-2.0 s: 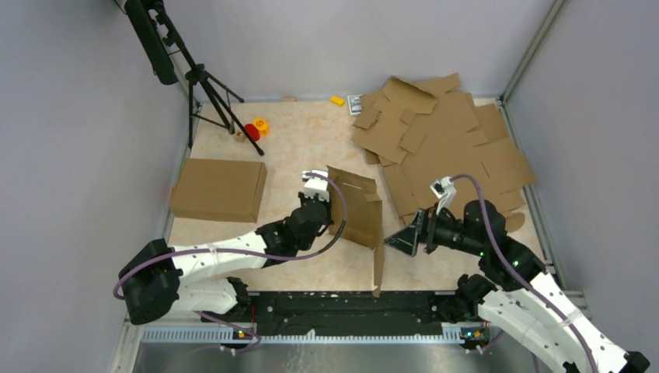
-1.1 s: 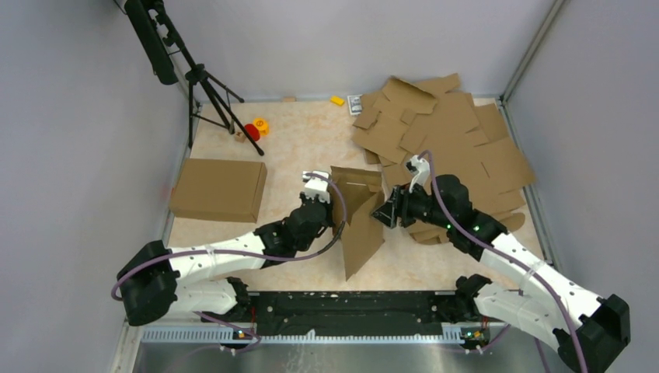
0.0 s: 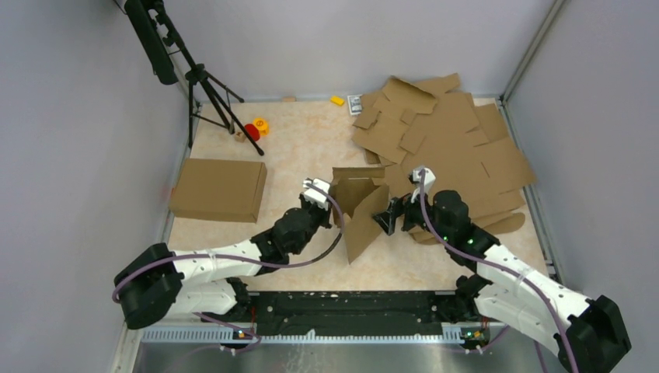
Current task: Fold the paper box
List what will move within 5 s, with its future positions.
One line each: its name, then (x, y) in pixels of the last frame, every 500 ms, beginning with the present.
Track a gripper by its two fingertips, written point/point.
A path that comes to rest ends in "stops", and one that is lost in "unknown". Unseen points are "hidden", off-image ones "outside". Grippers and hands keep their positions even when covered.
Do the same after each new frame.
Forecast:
brown cardboard box with open lid: (359, 208) (356, 202) (354, 198) (360, 204) (375, 212) (382, 216) (382, 219) stops
robot's right gripper: (373, 214)/(394, 202) (367, 207)/(382, 195) (364, 200)/(380, 191) (375, 195)/(391, 189) (384, 183)/(394, 189) (388, 173)/(395, 185) (383, 180)/(388, 187) (384, 182)/(395, 195) (392, 173)/(397, 194) (390, 184)/(394, 196) (384, 190)/(394, 205)

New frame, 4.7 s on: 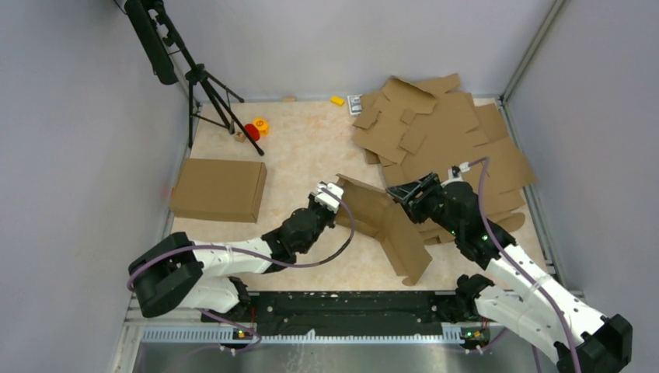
brown cardboard box with open lid: (382, 223) (384, 225) (383, 230) (383, 236) (382, 242) (379, 245) (375, 249) (373, 252) (370, 249) (364, 247) (363, 248)
robot's left gripper: (338, 194)/(338, 194) (339, 194)/(339, 194) (339, 194)/(339, 194) (339, 195)/(339, 195) (337, 199)/(337, 199) (335, 201)/(335, 201) (334, 202)/(334, 202) (335, 205)/(335, 205) (328, 203)/(332, 205) (325, 180)/(337, 191) (337, 180)/(341, 199)
robot's right gripper: (388, 189)/(393, 198) (381, 183)/(392, 198) (373, 190)/(383, 200) (369, 195)/(381, 202) (369, 205)/(383, 207) (363, 212)/(380, 211) (365, 216)/(379, 213) (372, 211)/(379, 208) (371, 211)/(375, 209) (367, 209)/(370, 207) (365, 209)/(367, 208)

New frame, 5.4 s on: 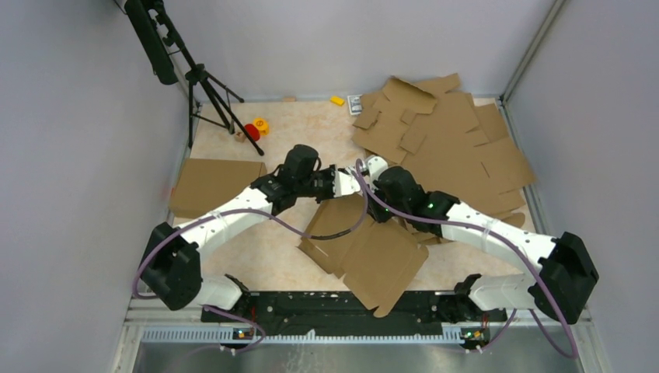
brown cardboard box with open lid: (364, 248) (367, 247) (369, 245) (372, 245) (373, 243) (372, 243) (370, 241) (370, 239) (371, 239) (371, 239) (377, 233)
robot's left gripper: (345, 184)/(345, 189) (345, 183)/(345, 191) (342, 180)/(342, 186) (341, 177)/(341, 188) (345, 172)/(343, 191) (348, 174)/(344, 194) (333, 166)/(332, 186) (333, 171)/(332, 185) (336, 177)/(336, 184) stops

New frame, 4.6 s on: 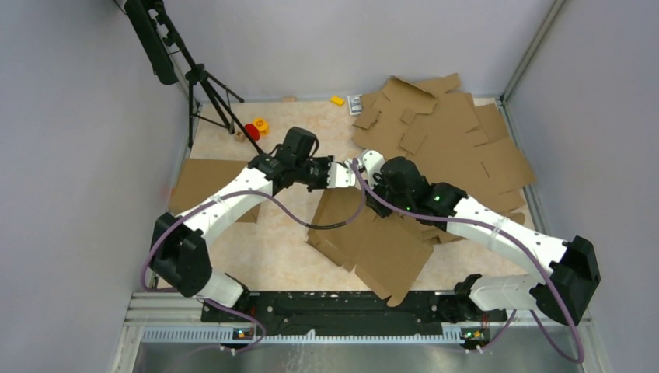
brown cardboard box with open lid: (372, 239) (380, 230) (387, 221) (388, 218) (388, 210) (383, 198) (389, 204) (390, 213) (384, 210) (372, 195) (360, 180)
robot's left gripper: (338, 179)/(337, 181) (338, 174)/(338, 176) (342, 175)/(342, 177) (333, 180)/(333, 181) (327, 176)/(327, 177) (324, 169)/(324, 169) (331, 178)/(331, 179) (336, 181)/(336, 182) (316, 181)/(316, 181) (310, 208)/(310, 208) (302, 213)/(302, 213)
robot's right gripper: (367, 202)/(368, 202) (364, 209)/(380, 193) (383, 195)/(409, 179) (393, 189)/(420, 176) (402, 178)/(435, 163) (397, 183)/(429, 168) (396, 184)/(414, 175) (394, 197)/(420, 186) (408, 189)/(442, 185) (412, 209)/(441, 217) (393, 207)/(413, 214)

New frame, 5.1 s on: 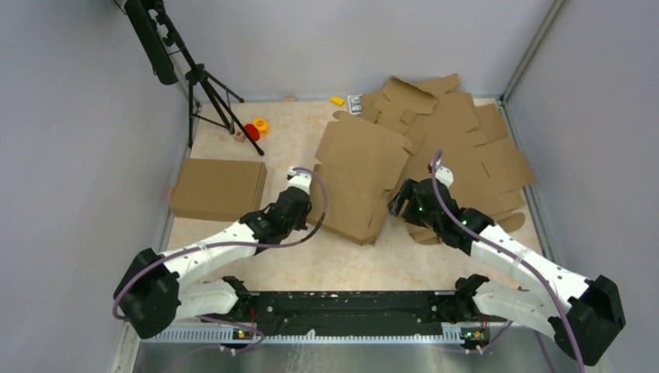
brown cardboard box with open lid: (358, 177) (356, 177) (356, 176) (356, 180) (357, 188) (356, 198) (354, 203) (352, 204) (348, 207) (357, 206) (353, 210)
robot's left gripper: (301, 213)/(301, 213) (300, 212)/(300, 212) (301, 214)/(301, 214) (302, 217)/(302, 217) (300, 214)/(317, 218) (293, 175)/(321, 180) (301, 164)/(326, 170) (304, 179)/(323, 180) (309, 182)/(326, 183) (295, 161)/(316, 166) (333, 135)/(342, 151)
robot's right gripper: (390, 203)/(409, 210) (381, 192)/(394, 194) (381, 192)/(393, 193) (386, 190)/(386, 190) (388, 190)/(388, 190) (387, 189)/(390, 188) (392, 178)/(412, 180) (380, 174)/(390, 175) (379, 175)/(379, 175) (375, 164)/(375, 164) (373, 167)/(373, 167)

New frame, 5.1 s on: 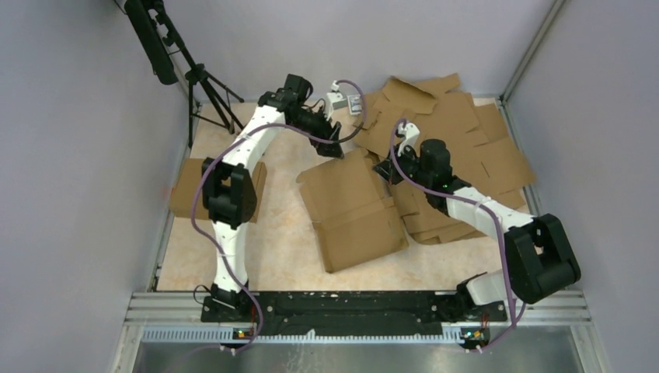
brown cardboard box with open lid: (353, 210) (360, 214) (352, 200) (352, 216) (350, 199) (348, 200) (348, 199) (349, 198) (357, 199) (358, 202) (361, 197)
robot's left gripper: (337, 143)/(343, 157) (348, 180)/(349, 182) (335, 174)/(335, 174) (329, 193)/(329, 193) (323, 179)/(323, 179) (319, 178)/(319, 178) (318, 182)/(318, 182) (320, 185)/(321, 185) (314, 172)/(331, 179) (330, 178)/(330, 178) (331, 179)/(331, 179)
robot's right gripper: (373, 167)/(373, 167) (373, 166)/(373, 166) (377, 163)/(394, 157) (387, 171)/(411, 165) (377, 167)/(402, 158) (391, 183)/(419, 179) (384, 193)/(402, 194) (387, 187)/(392, 186) (396, 169)/(402, 167) (394, 175)/(413, 170) (397, 158)/(423, 149)

